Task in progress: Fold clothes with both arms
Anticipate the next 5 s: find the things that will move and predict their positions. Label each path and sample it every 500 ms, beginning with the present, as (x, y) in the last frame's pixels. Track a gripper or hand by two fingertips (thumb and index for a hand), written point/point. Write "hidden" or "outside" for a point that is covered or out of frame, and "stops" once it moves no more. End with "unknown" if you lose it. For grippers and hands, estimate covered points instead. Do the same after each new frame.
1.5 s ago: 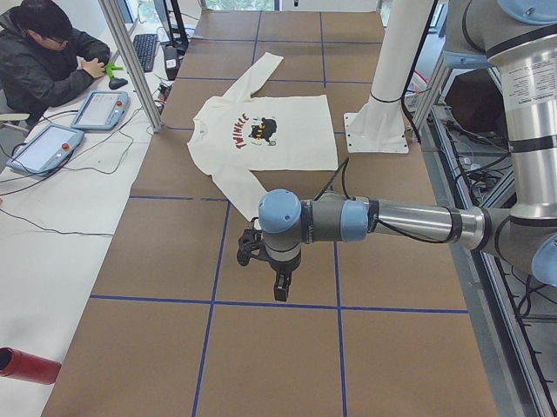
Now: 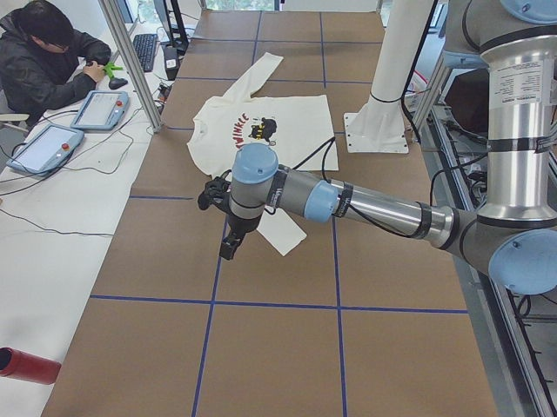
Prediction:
hand on the right: (87, 63)/(89, 70) (87, 63)/(89, 70) (87, 63)/(89, 70) (87, 63)/(89, 70) (87, 63)/(89, 70) (86, 63)/(86, 69) (84, 62)/(83, 69) (83, 62)/(80, 69) (86, 64)/(84, 70) (83, 65)/(79, 73) (80, 67)/(71, 77)
robot's left gripper: (230, 257)/(248, 232) (210, 251)/(232, 229) (211, 251)/(234, 229) (213, 252)/(235, 230) (214, 251)/(236, 230) (214, 251)/(236, 230) (214, 252)/(236, 230) (214, 252)/(236, 230) (214, 252)/(236, 230) (215, 254)/(237, 232) (215, 257)/(237, 234)
robot's right gripper: (283, 4)/outside (283, 6)/(280, 1) (277, 23)/(276, 18) (268, 46)/(268, 41) (267, 54)/(266, 50) (267, 56)/(267, 52) (266, 56)/(266, 54) (264, 54)/(263, 54) (253, 49)/(253, 49) (236, 54)/(236, 54) (223, 75)/(223, 75)

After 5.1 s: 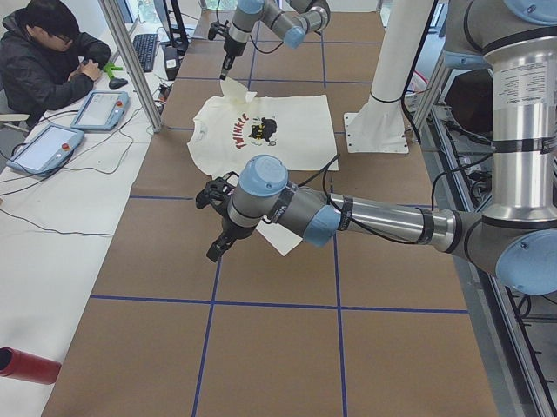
hand on the right: (79, 67)/(71, 77) (79, 67)/(70, 77) (79, 66)/(70, 77) (79, 66)/(70, 76) (79, 66)/(70, 76) (79, 66)/(69, 76) (77, 66)/(67, 76) (76, 67)/(65, 76) (74, 67)/(65, 76) (67, 66)/(64, 76) (61, 66)/(63, 76)
robot's left gripper: (215, 257)/(237, 234) (215, 259)/(236, 236) (215, 259)/(236, 236) (215, 259)/(236, 236) (208, 245)/(232, 224) (238, 226)/(258, 206) (263, 228)/(280, 208) (281, 229)/(294, 211) (292, 236)/(304, 221) (296, 241)/(306, 229) (299, 236)/(300, 235)
robot's right gripper: (223, 80)/(223, 80) (228, 120)/(228, 119) (230, 133)/(231, 133) (228, 138)/(233, 129) (219, 119)/(227, 107) (218, 88)/(222, 75) (230, 58)/(228, 47) (242, 39)/(237, 32) (249, 31)/(244, 24) stops

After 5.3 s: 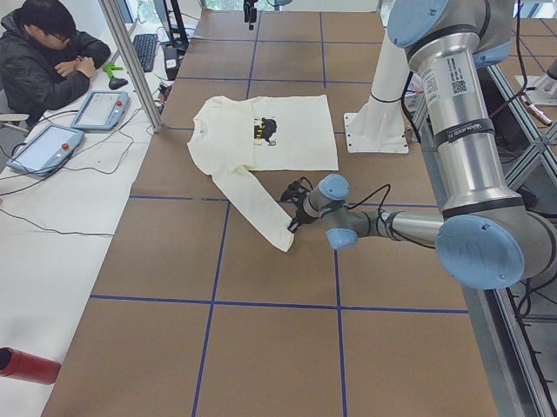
cream long-sleeve shirt: (257, 148) (257, 143) (258, 139) (260, 137) stops
hand on the left: (84, 57)/(92, 60) (87, 58)/(94, 61) (89, 59)/(96, 62) (91, 60)/(98, 63) (92, 61)/(100, 65) stops
hand on the right: (57, 66)/(63, 76) (61, 68)/(63, 77) (66, 68)/(64, 77) (71, 68)/(67, 77) (76, 67)/(69, 77) (78, 67)/(70, 76) (78, 67)/(70, 76) (78, 67)/(70, 76) (81, 68)/(74, 78) (85, 71)/(82, 80) (89, 73)/(89, 83)
robot's left gripper: (289, 227)/(290, 226) (248, 189)/(249, 188) (225, 132)/(226, 132) (224, 97)/(224, 96) (246, 100)/(246, 99) (250, 97)/(251, 97) (250, 89)/(253, 84) (238, 102)/(248, 89) (233, 120)/(246, 107) (234, 136)/(249, 124) (235, 138)/(250, 125)
robot's right gripper: (251, 31)/(247, 24) (254, 31)/(250, 24) (254, 29)/(250, 22) (253, 27)/(250, 20) (253, 26)/(249, 19) (252, 26)/(249, 19) (252, 26)/(249, 19) (249, 32)/(244, 25) (245, 55)/(241, 47) (245, 82)/(243, 71) (242, 105)/(243, 94)

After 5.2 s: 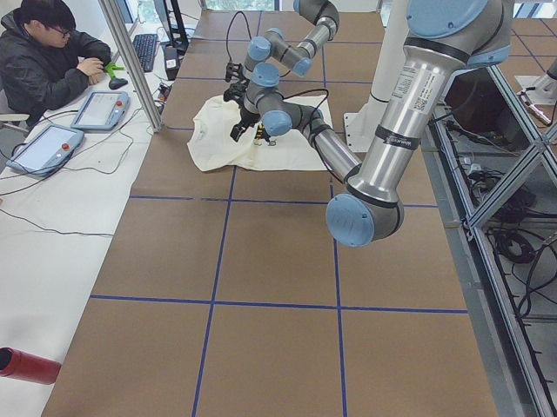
robot's left gripper: (236, 140)/(251, 127) (237, 143)/(252, 130) (237, 144)/(252, 131) (238, 144)/(252, 130) (239, 141)/(253, 127) (240, 140)/(253, 126) (240, 139)/(253, 124) (243, 138)/(255, 122) (272, 136)/(276, 118) (305, 140)/(303, 123) (326, 159)/(323, 147)
robot's right gripper: (241, 109)/(242, 100) (238, 115)/(240, 106) (239, 115)/(240, 106) (238, 107)/(238, 107) (238, 98)/(238, 98) (236, 92)/(236, 92) (233, 96)/(231, 92) (238, 95)/(236, 84) (273, 83)/(274, 75) (305, 81)/(307, 76) (312, 80)/(314, 76)

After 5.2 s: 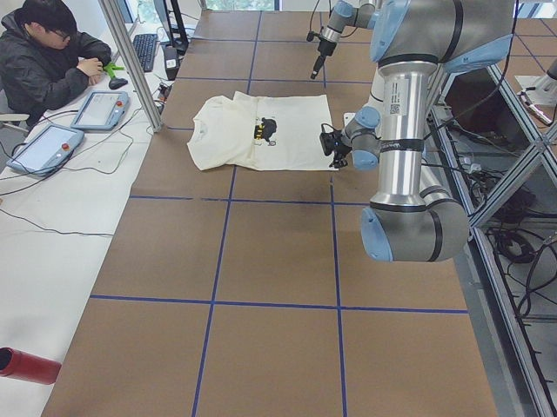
robot's left gripper: (330, 166)/(326, 154) (333, 171)/(330, 160) (336, 172)/(333, 161) (336, 172)/(333, 162) (335, 168)/(334, 164) (334, 164)/(334, 164) (333, 159)/(333, 159) (331, 156)/(331, 156) stops
robot's right gripper: (312, 80)/(314, 76) (312, 80)/(315, 76) (312, 80)/(315, 76) (312, 80)/(315, 77) (312, 80)/(315, 77) (313, 80)/(315, 77) (317, 85)/(321, 81) (322, 88)/(326, 84) (324, 94)/(327, 91) (324, 97)/(326, 94) (325, 98)/(326, 96)

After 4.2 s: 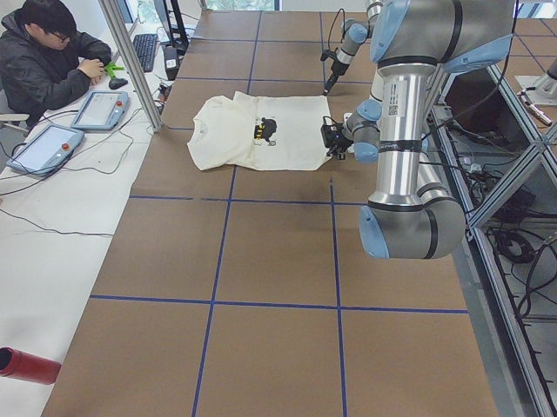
cream long-sleeve shirt: (262, 132) (262, 132) (262, 132) (262, 132) (267, 130) (273, 127) (274, 125) (264, 127) (261, 129) stops
robot's left gripper: (328, 155)/(328, 155) (328, 154)/(328, 154) (328, 153)/(328, 153) (329, 153)/(329, 152) (337, 135)/(337, 135) (352, 115)/(351, 114) (322, 110)/(322, 109) (278, 116)/(278, 116) (251, 130)/(251, 130) (235, 152)/(235, 152) (233, 159)/(233, 159)
robot's right gripper: (324, 96)/(327, 93) (324, 98)/(326, 95) (325, 98)/(326, 96) (325, 97)/(325, 97) (331, 82)/(331, 82) (339, 60)/(339, 60) (318, 53)/(318, 53) (280, 56)/(280, 56) (255, 72)/(255, 71) (244, 86)/(244, 86) (244, 90)/(244, 89)

